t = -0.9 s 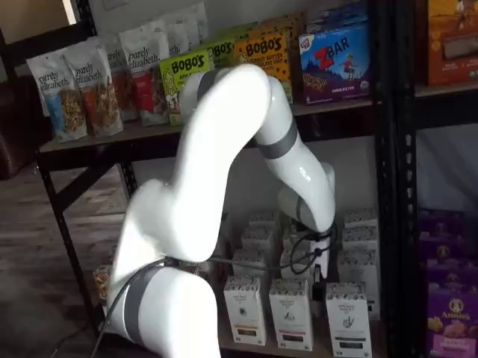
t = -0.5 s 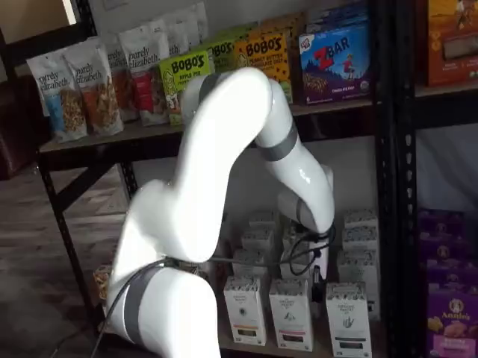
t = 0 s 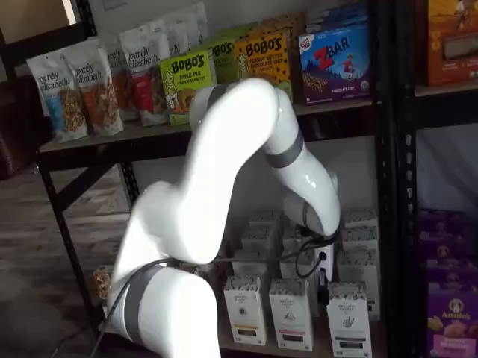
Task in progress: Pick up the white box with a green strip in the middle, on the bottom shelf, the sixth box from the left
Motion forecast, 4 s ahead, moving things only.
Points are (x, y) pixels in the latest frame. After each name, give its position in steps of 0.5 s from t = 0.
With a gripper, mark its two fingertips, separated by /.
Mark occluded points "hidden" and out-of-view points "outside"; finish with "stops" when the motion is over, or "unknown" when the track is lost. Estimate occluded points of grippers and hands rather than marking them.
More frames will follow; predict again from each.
white box with green strip: (349, 321) (349, 321) (349, 321) (349, 321) (349, 321) (348, 322) (345, 326) (330, 326) (315, 315)
gripper: (323, 301)/(324, 276) (328, 302)/(330, 278) (336, 308)/(337, 284) (338, 316)/(339, 293) (337, 315)/(338, 295) (336, 313)/(337, 297) (334, 314)/(335, 298) (318, 317)/(319, 300) (300, 305)/(303, 288)

